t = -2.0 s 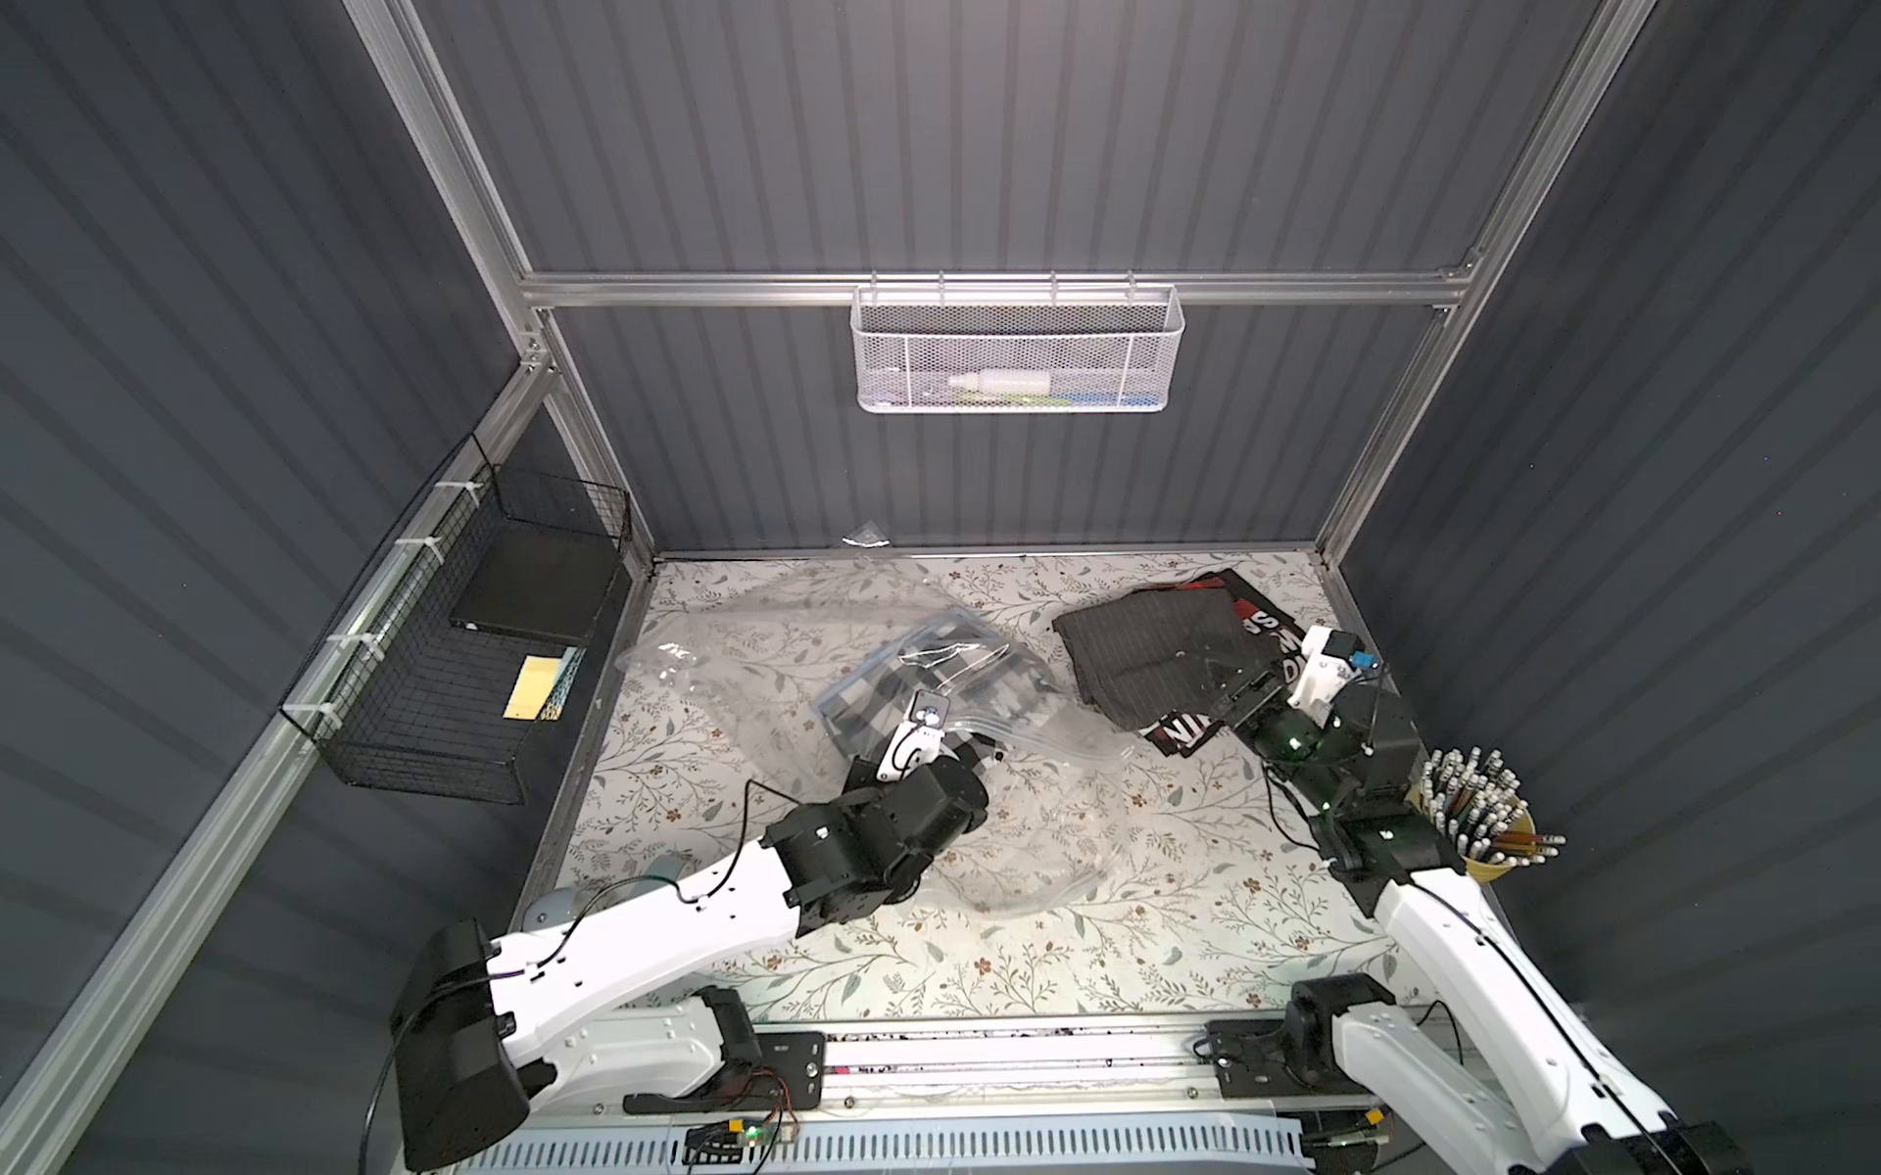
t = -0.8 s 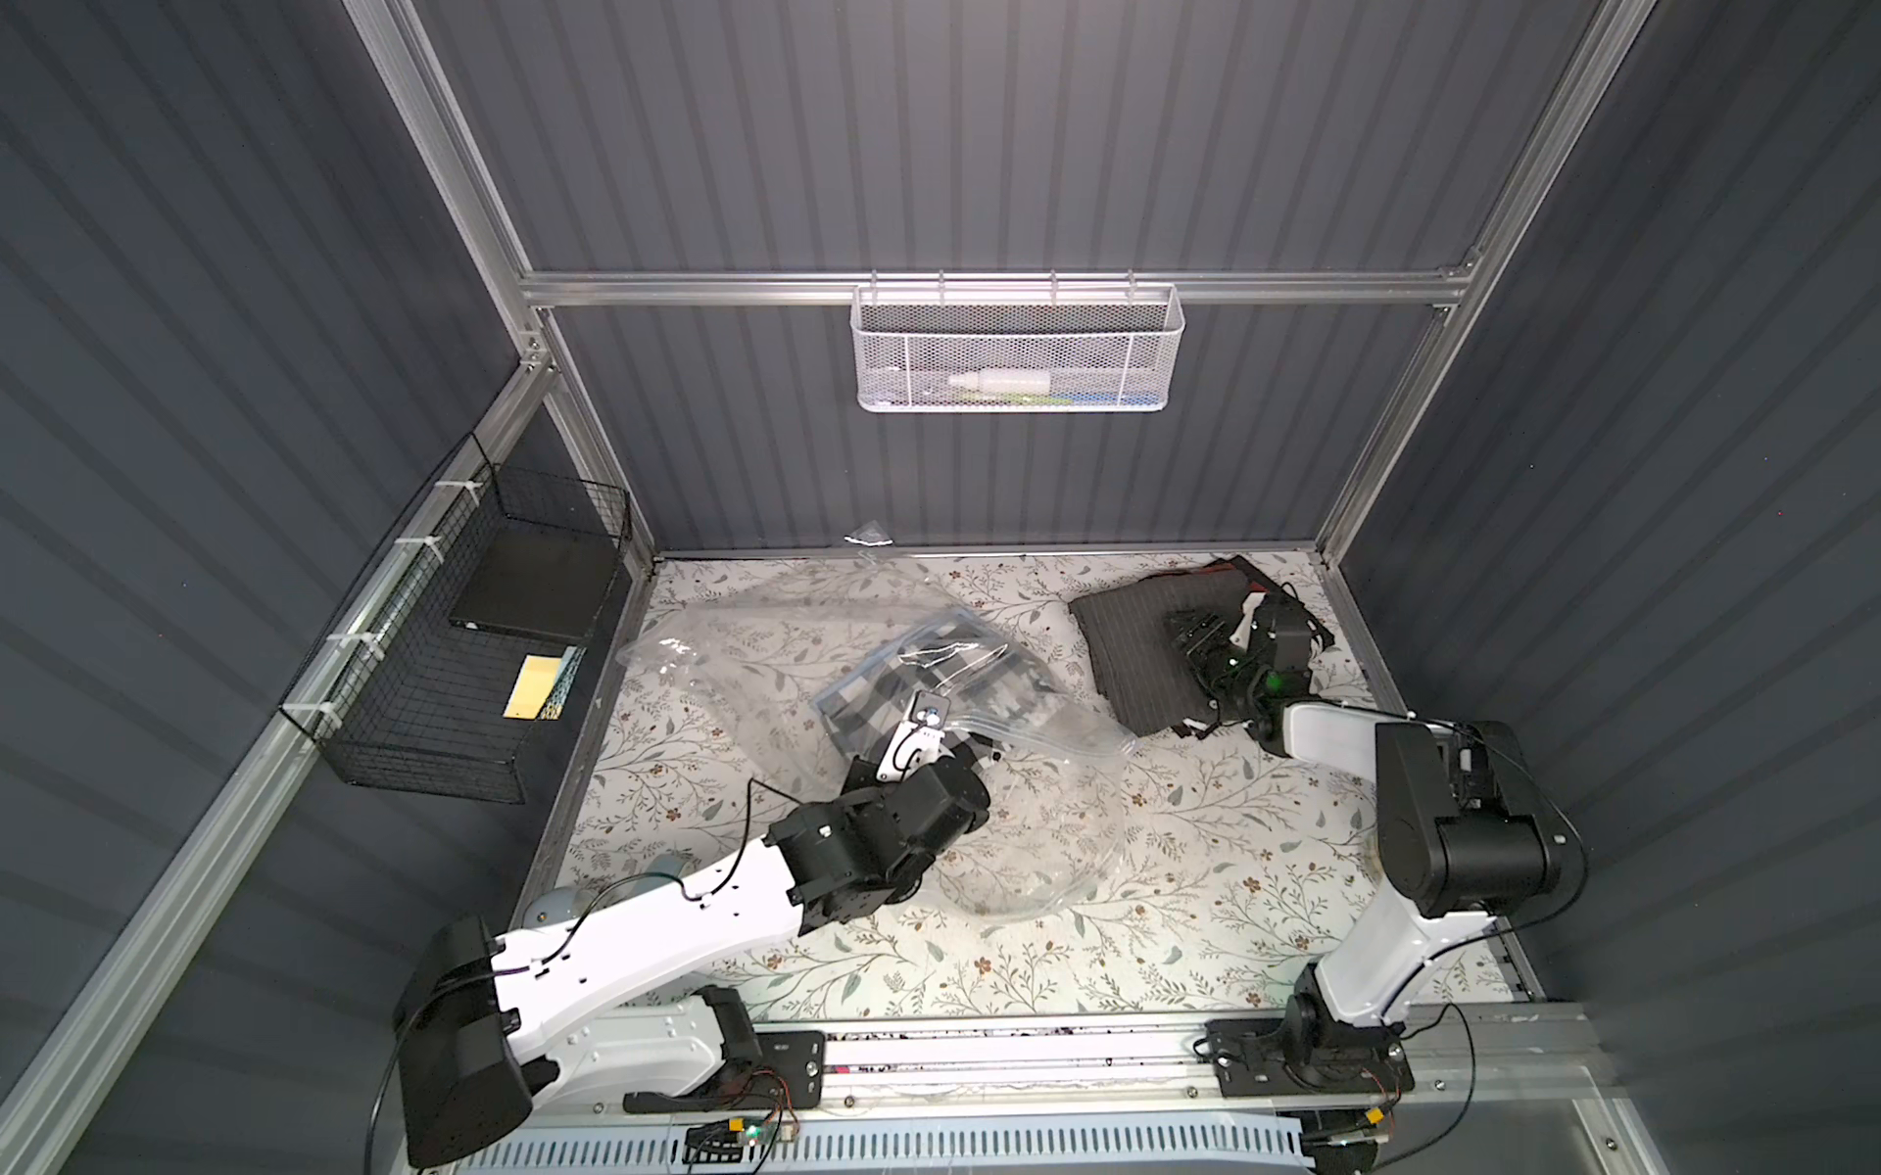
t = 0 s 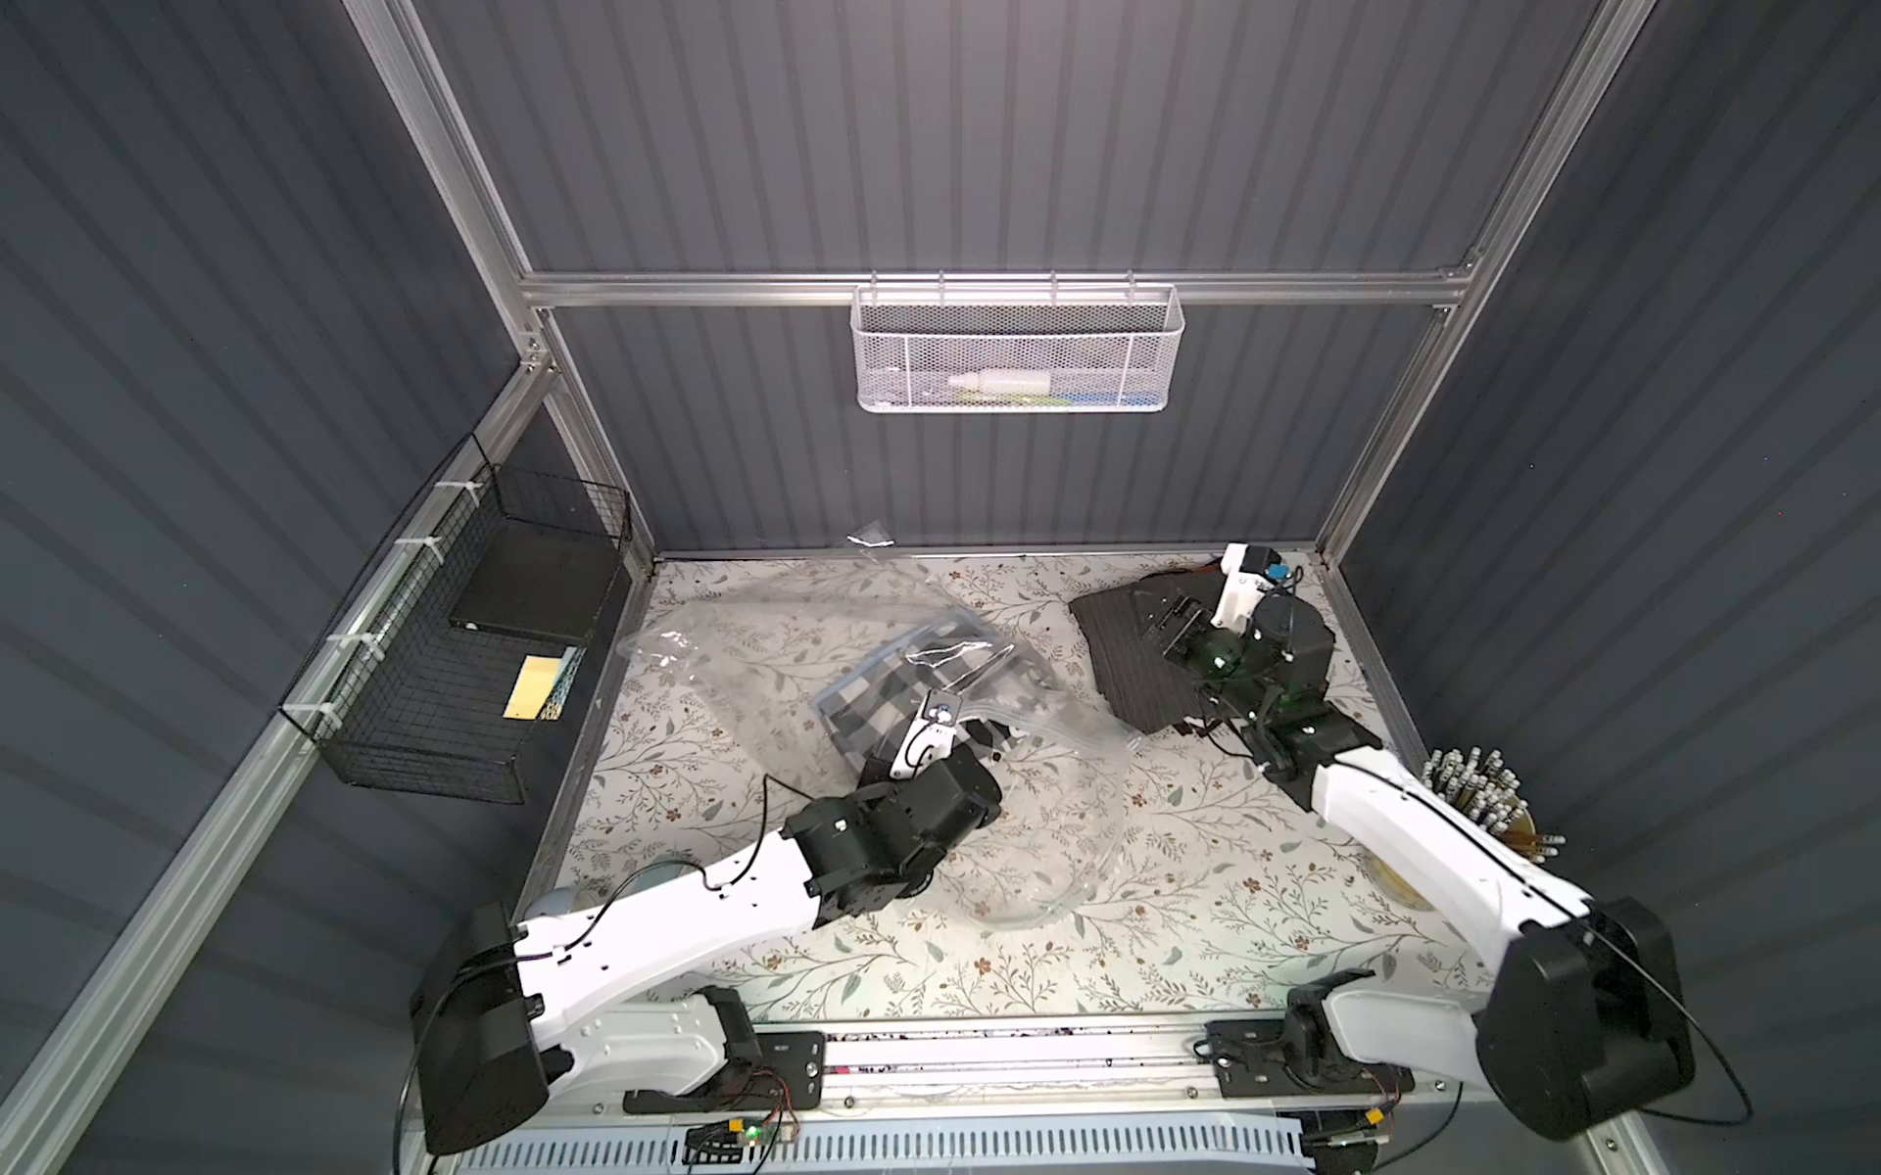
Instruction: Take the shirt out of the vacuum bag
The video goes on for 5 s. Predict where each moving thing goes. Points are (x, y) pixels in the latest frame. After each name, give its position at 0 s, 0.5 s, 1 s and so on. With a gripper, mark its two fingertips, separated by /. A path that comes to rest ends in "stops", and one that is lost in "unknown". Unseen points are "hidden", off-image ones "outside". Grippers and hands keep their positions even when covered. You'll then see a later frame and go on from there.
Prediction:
robot's right gripper: (1133, 587)/(1163, 605) (1086, 696)/(1116, 703) (1022, 783)/(1054, 786) (978, 822)/(1015, 825) (953, 770)/(988, 777) (957, 743)/(989, 754) (955, 716)/(982, 726) (957, 720)/(985, 734) (956, 708)/(978, 725) (951, 686)/(967, 700) (957, 684)/(958, 686)

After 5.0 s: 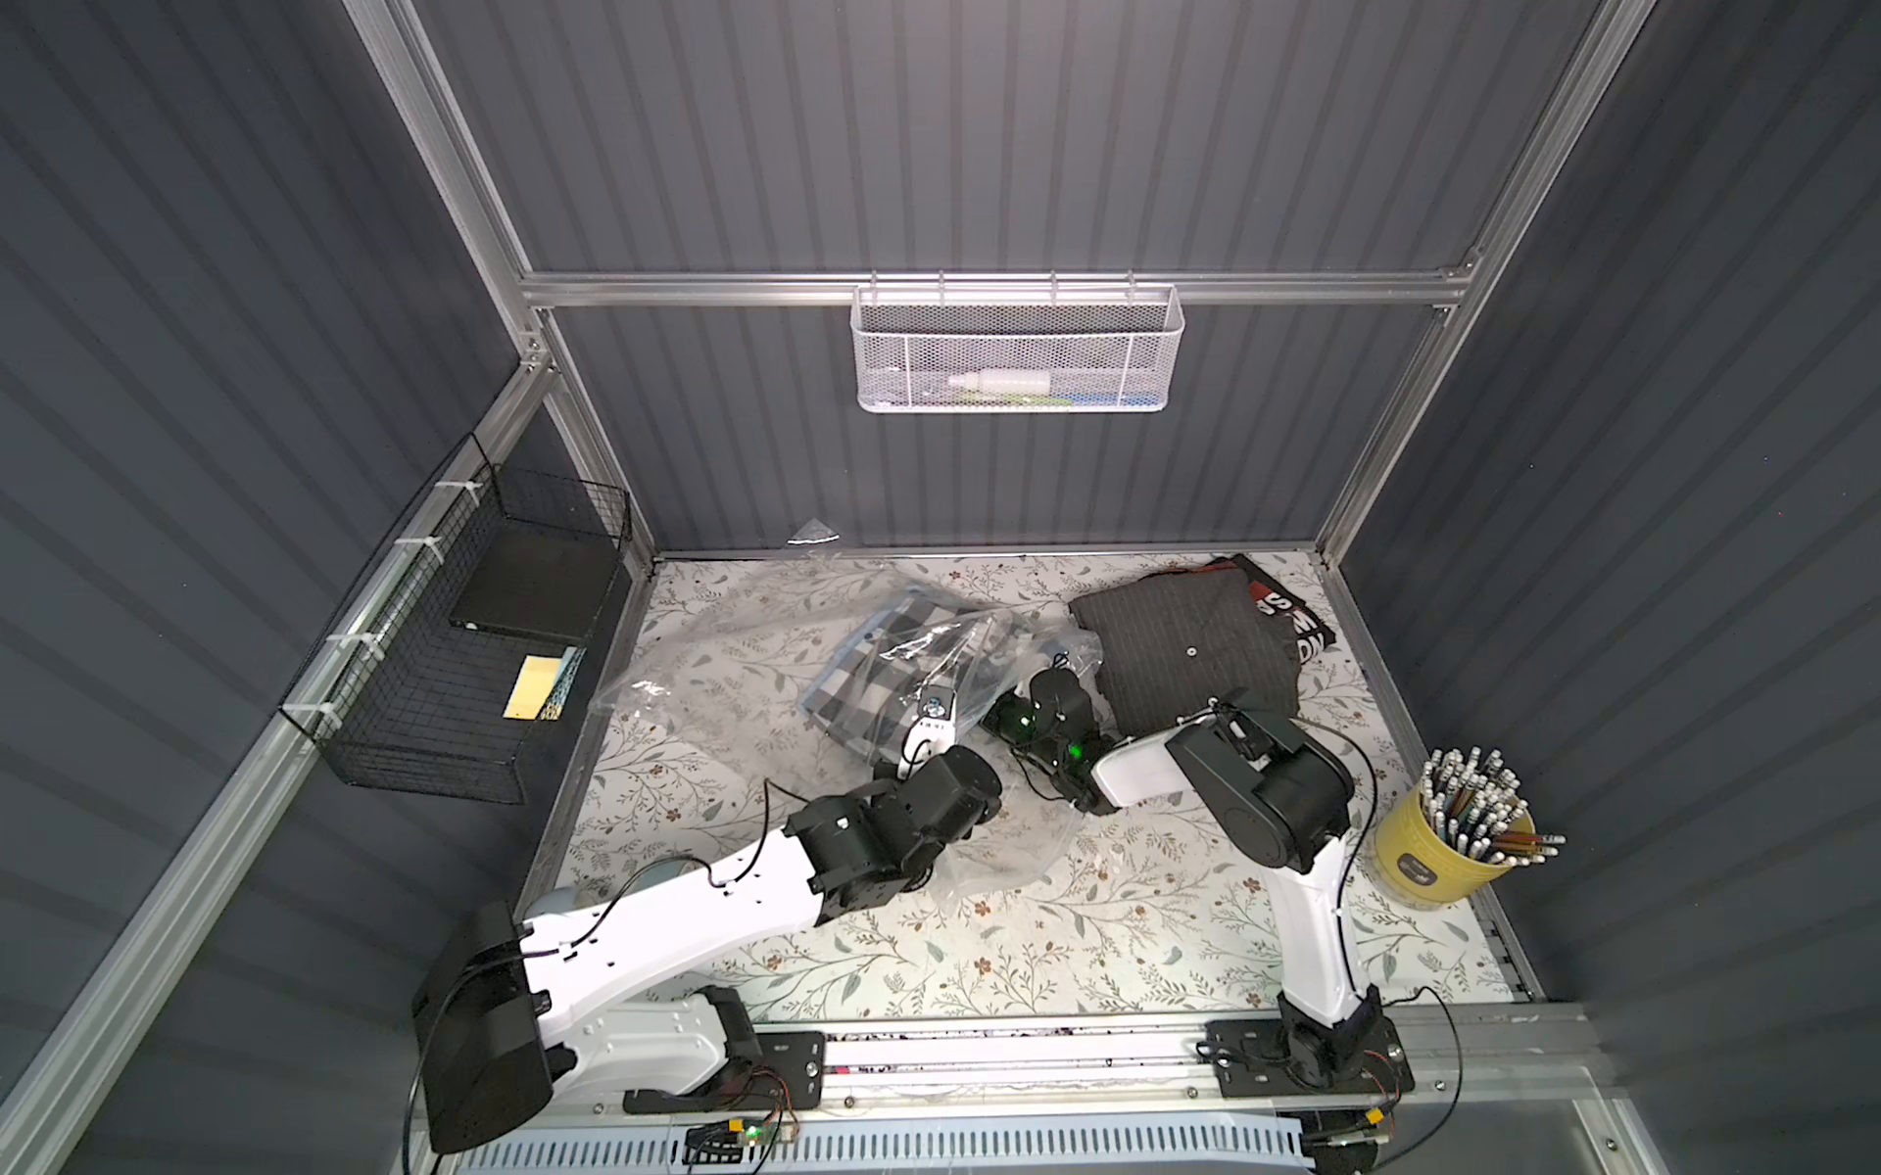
black and white plaid shirt: (917, 673) (928, 697) (961, 744) (1002, 784) (1035, 780) (1071, 736) (1132, 670) (1189, 602) (1204, 576) (1191, 592) (1179, 618)
robot's right gripper: (957, 684)/(958, 686) (965, 711)/(967, 712) (977, 768)/(979, 769) (1006, 762)/(1007, 762) (1030, 723)/(1033, 723) (1091, 654)/(1093, 653) (1169, 588)/(1171, 588) (1253, 507)/(1255, 508) (1240, 482)/(1242, 484) (1204, 545)/(1206, 546) (1208, 592)/(1213, 595)

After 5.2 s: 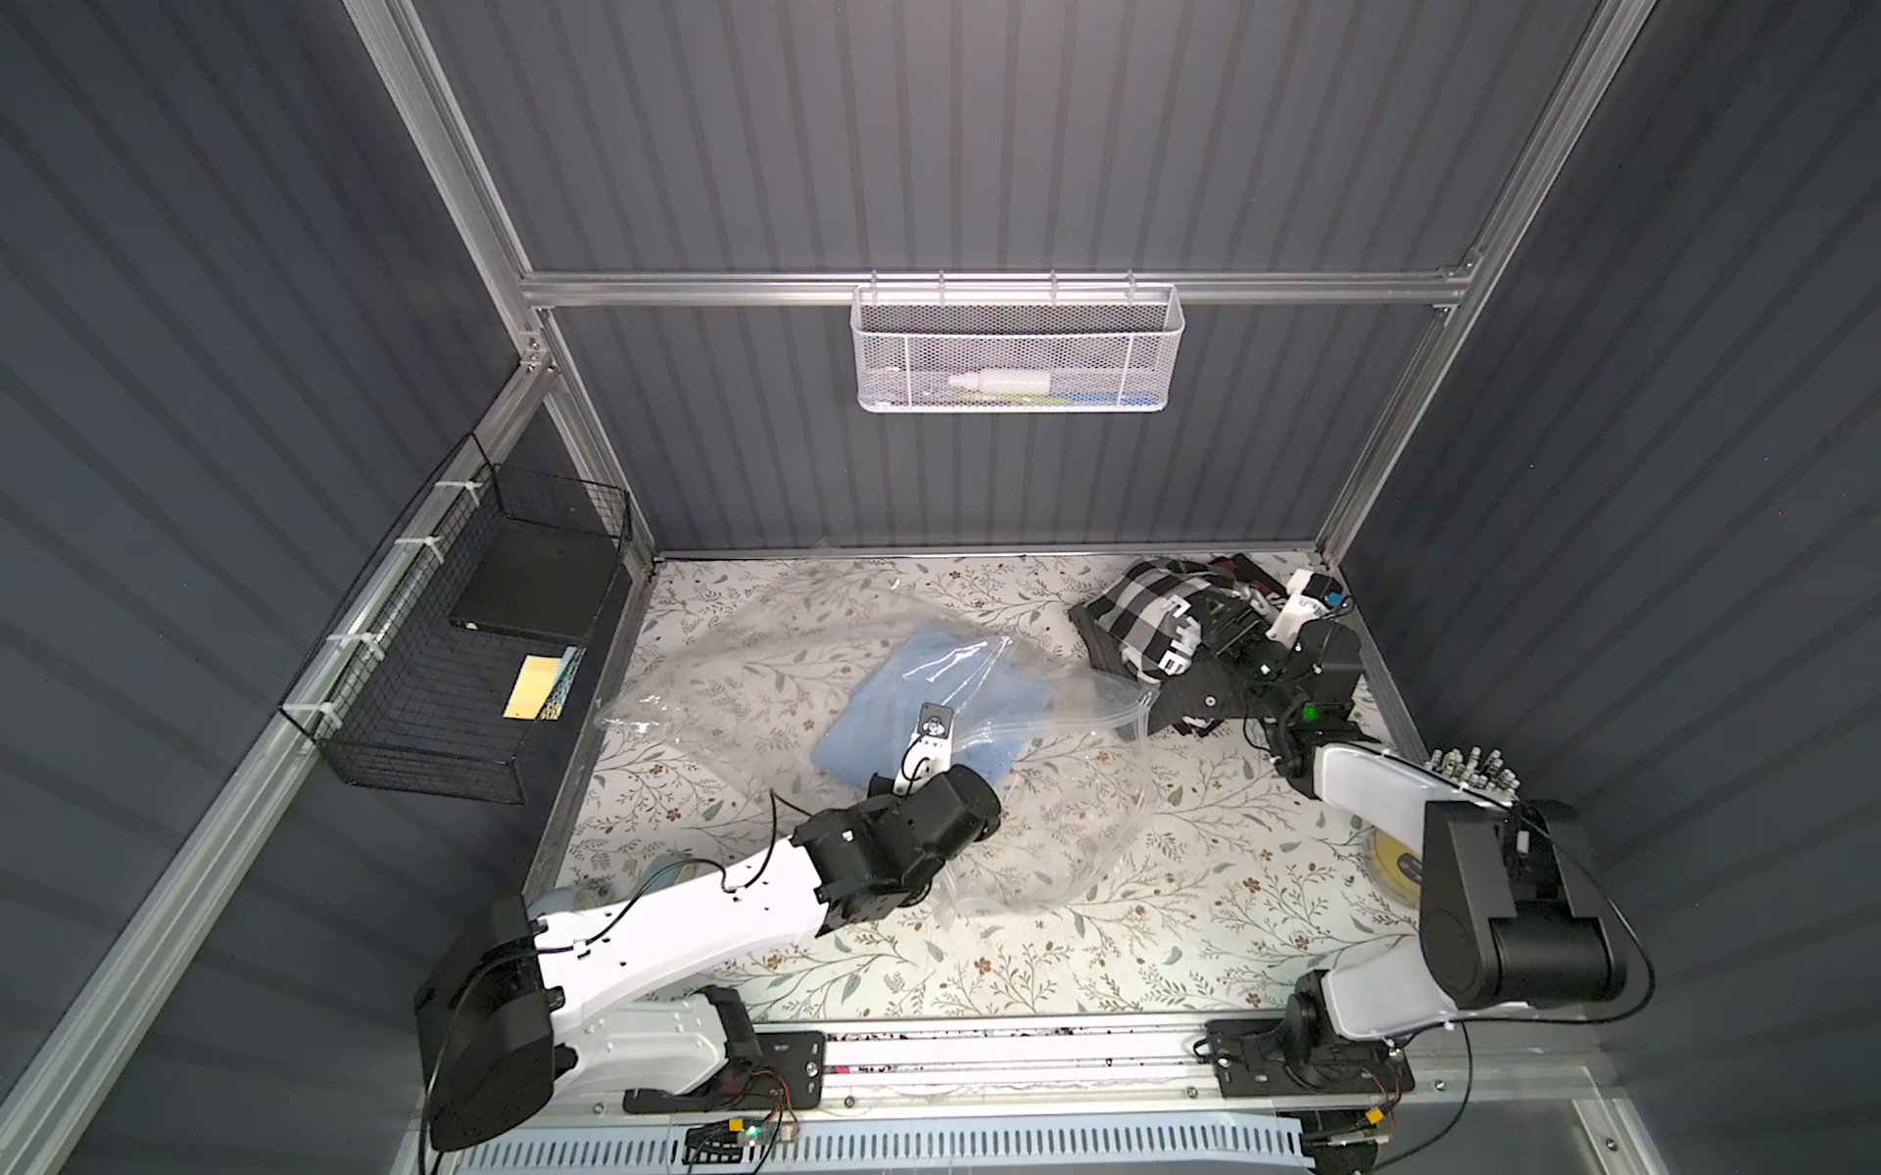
robot's right gripper: (1202, 595)/(1224, 613) (1165, 630)/(1194, 648) (1157, 644)/(1158, 645) (1143, 624)/(1144, 625) (1128, 679)/(1129, 680) (1151, 684)/(1164, 709) (1250, 632)/(1266, 668) (1224, 628)/(1234, 664) (1230, 666)/(1243, 703) (1231, 655)/(1244, 692) (1234, 640)/(1241, 662)

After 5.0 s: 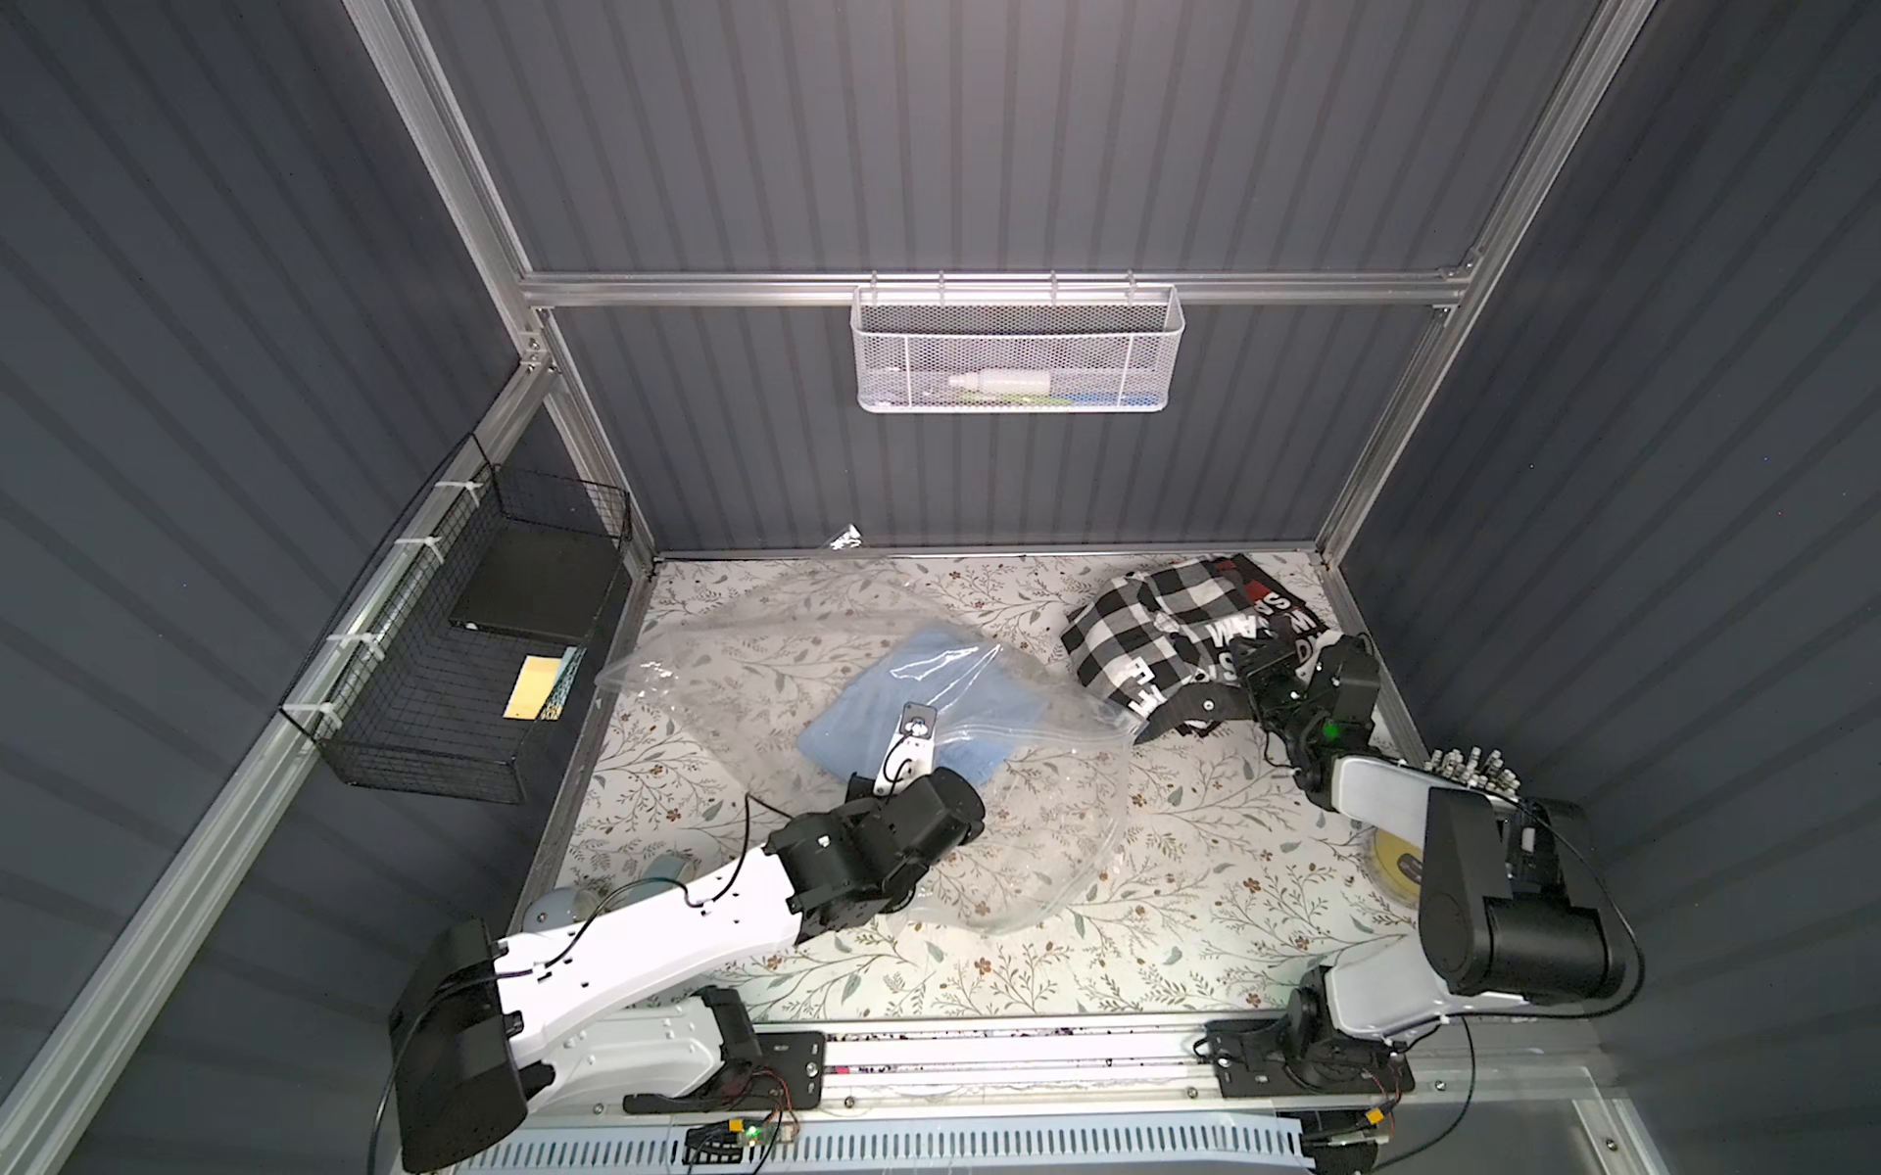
robot's left gripper: (906, 769)/(907, 769) (906, 768)/(908, 769) (907, 769)/(908, 769) (909, 770)/(909, 770) (914, 771)/(915, 771) (942, 755)/(943, 755) stops
robot's right gripper: (1233, 641)/(1241, 666) (1250, 622)/(1250, 624) (1278, 654)/(1279, 656) (1287, 658)/(1303, 681) (1266, 618)/(1286, 641) (1110, 698)/(1132, 706) (1003, 783)/(1033, 786) (970, 780)/(1004, 785) (960, 767)/(991, 778) (955, 737)/(981, 750) (958, 725)/(964, 728)

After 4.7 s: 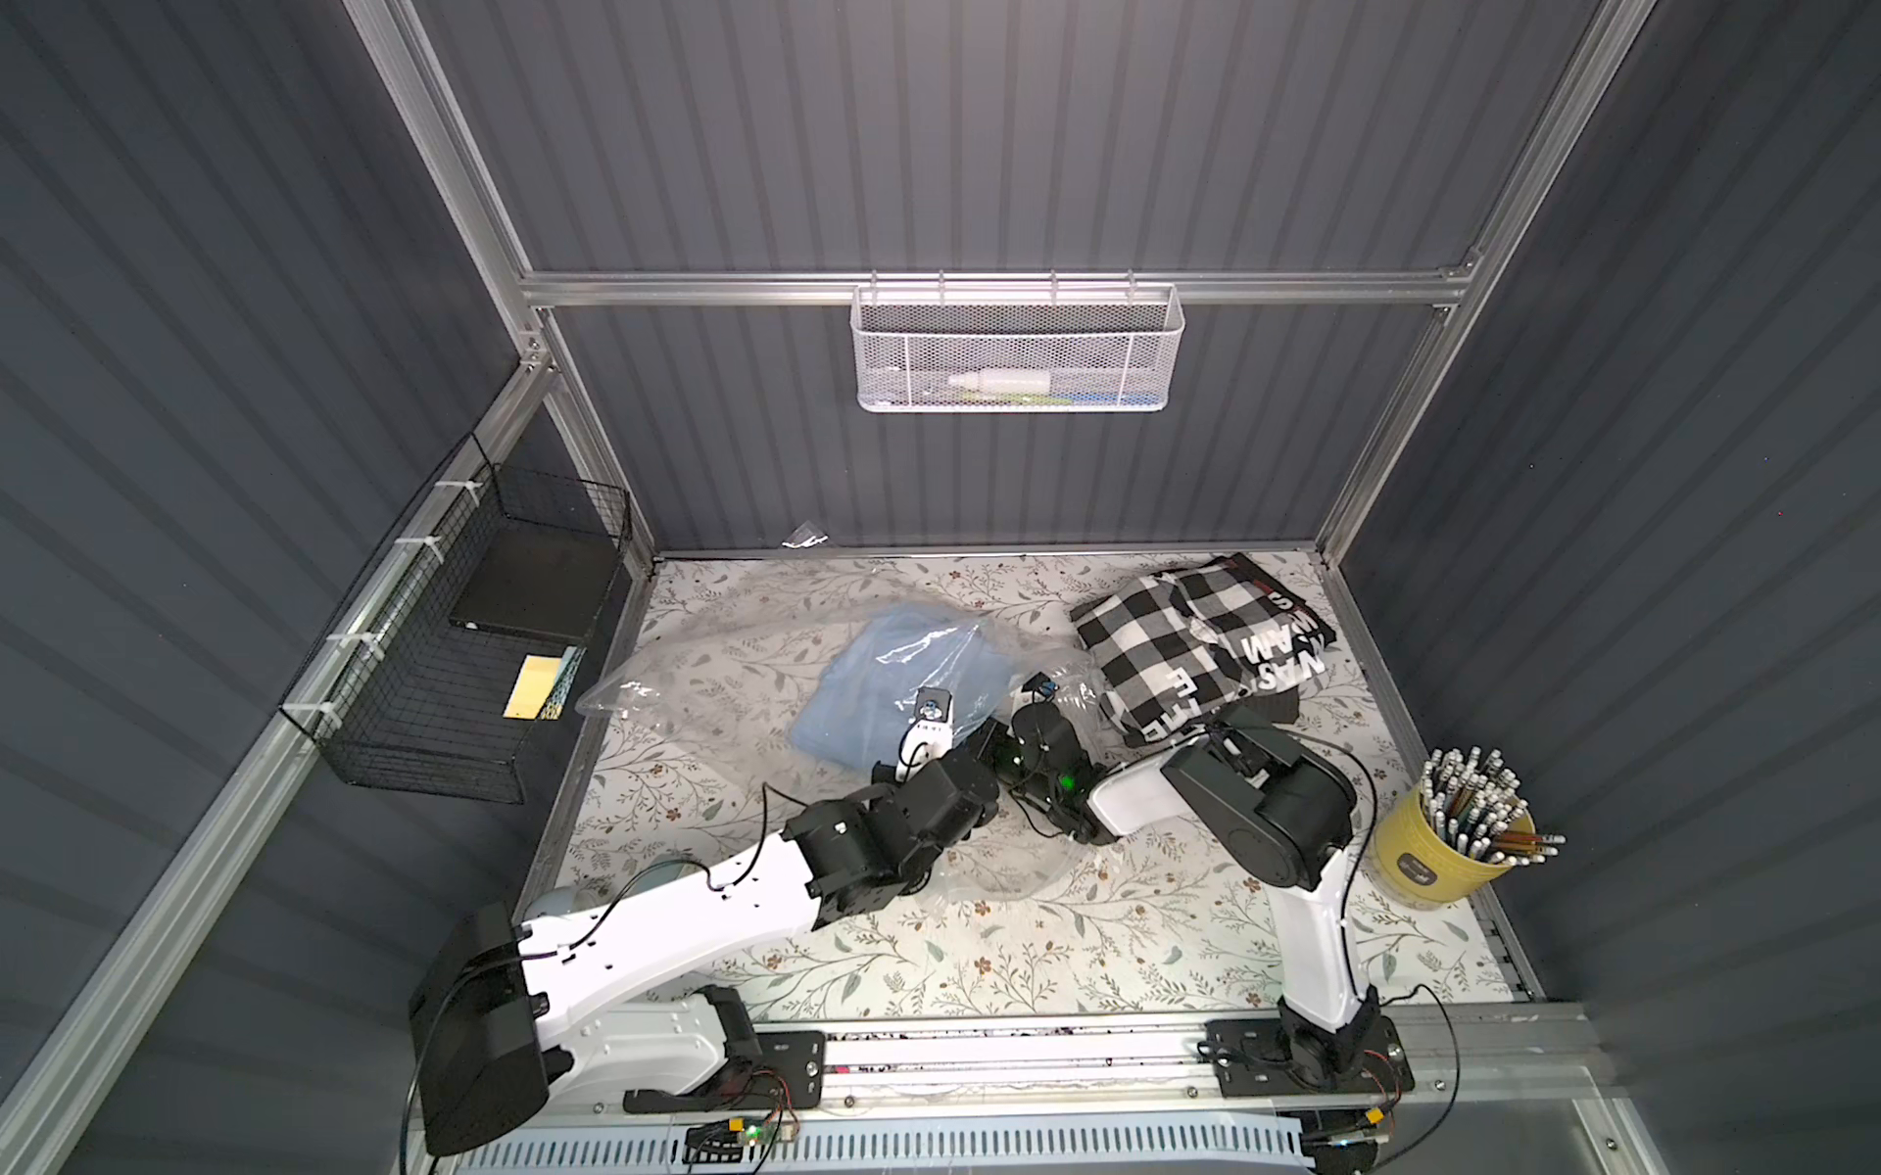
light blue shirt: (902, 690) (897, 688) (918, 694) (935, 710) (955, 735) (977, 761) (979, 767) (992, 773) (1017, 789) (1074, 796) (1158, 696)
robot's right gripper: (949, 727)/(970, 739) (959, 717)/(960, 718) (971, 706)/(972, 706) (971, 734)/(971, 734) (1016, 789)/(1017, 789) (1020, 812)/(1044, 822) (996, 789)/(1020, 798) (1003, 786)/(1005, 786) (1026, 781)/(1028, 781) (1074, 754)/(1076, 754) (1185, 625)/(1187, 626)

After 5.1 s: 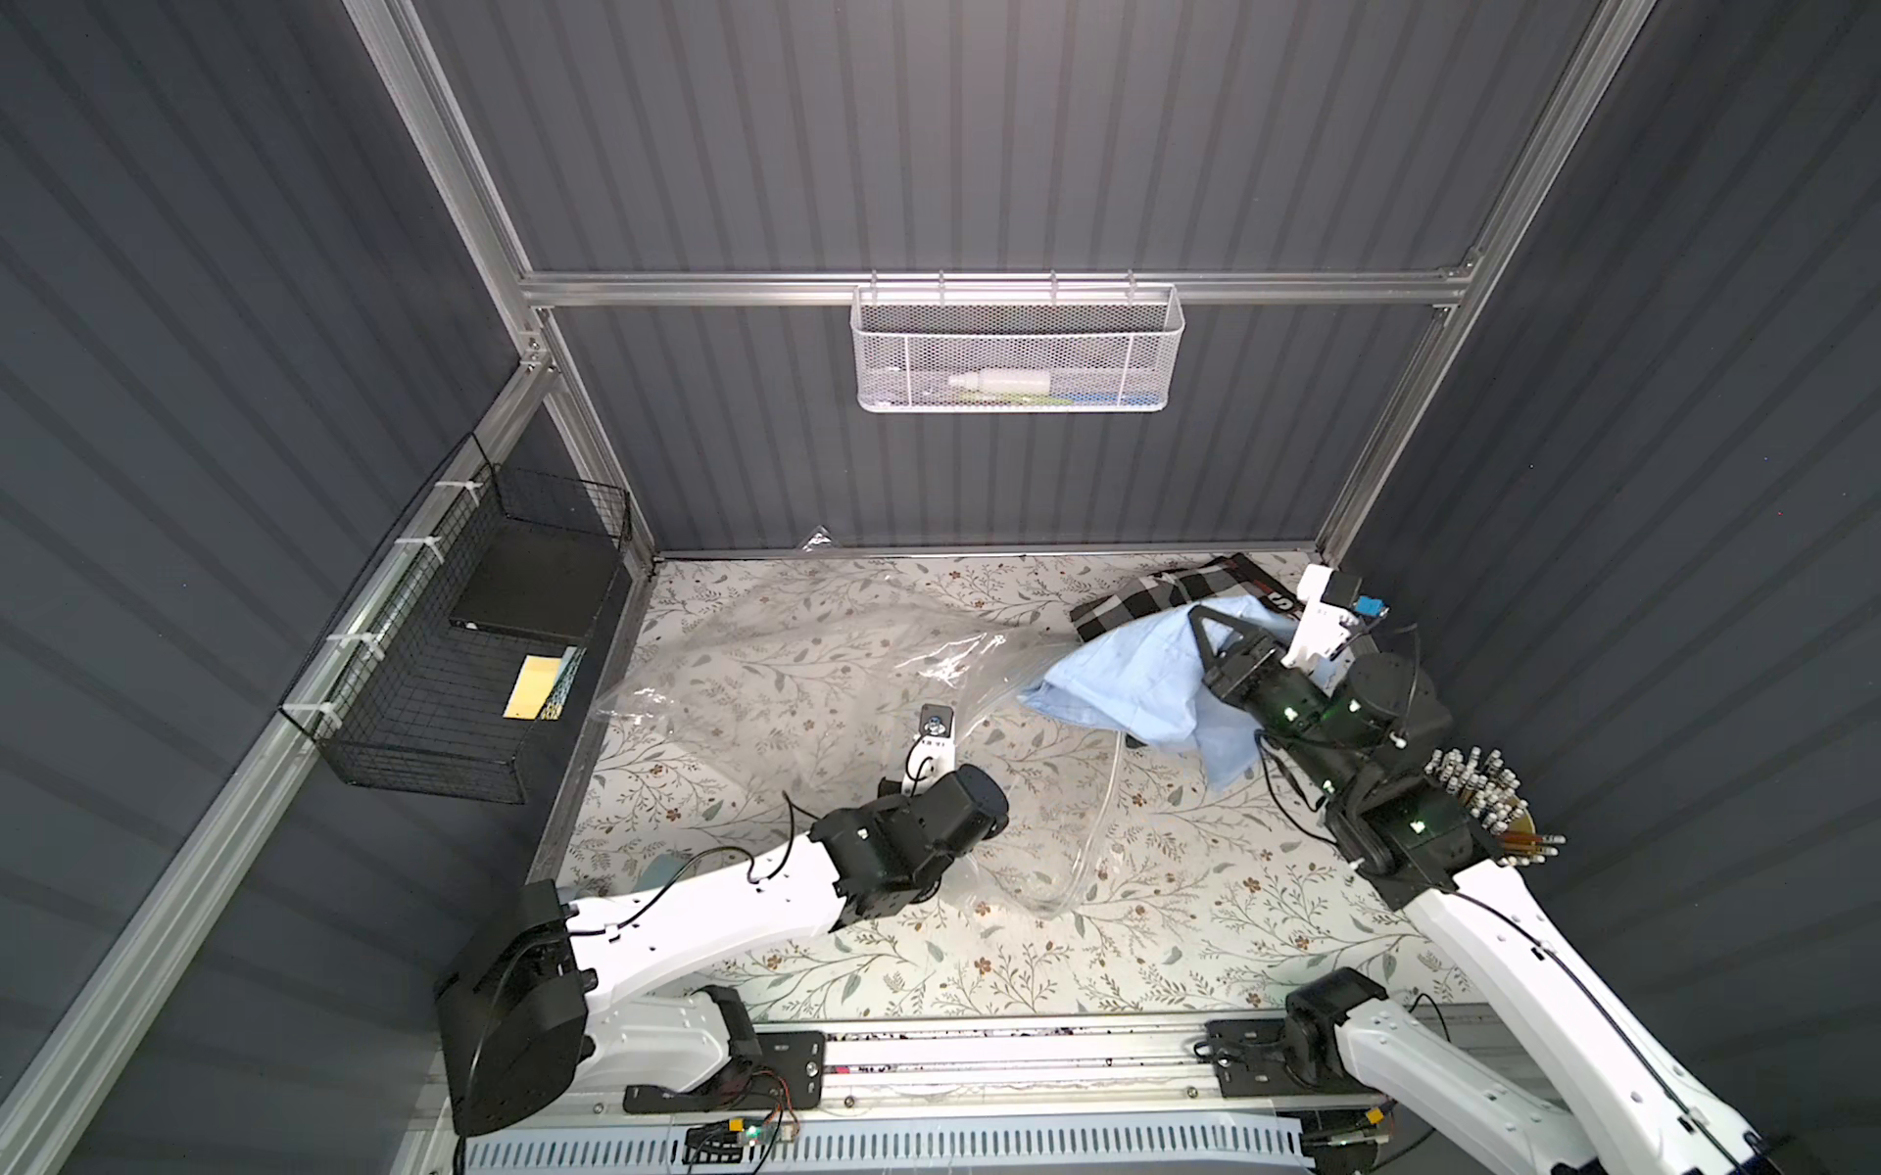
light blue shirt: (1170, 681) (1237, 567) (1237, 537) (1229, 531) (1203, 571) (1177, 612) (1170, 623) (1170, 623) (1170, 625) stops
robot's left gripper: (940, 777)/(942, 778) (940, 780)/(942, 780) (942, 786)/(943, 786) (935, 800)/(936, 800) (934, 800)/(935, 801) (931, 802)/(932, 802) (922, 793)/(924, 793) (913, 791)/(914, 791) (907, 791)/(908, 792) (896, 778)/(898, 778) (887, 776)/(888, 776)
robot's right gripper: (1195, 610)/(1196, 611) (1274, 495)/(1275, 496) (1270, 452)/(1272, 454) (1238, 504)/(1239, 505) (1183, 589)/(1185, 591) (1183, 631)/(1186, 633) (1157, 635)/(1184, 650) (1152, 660)/(1188, 674) (1152, 652)/(1154, 653) (1116, 672)/(1117, 673) (1132, 684)/(1153, 706)

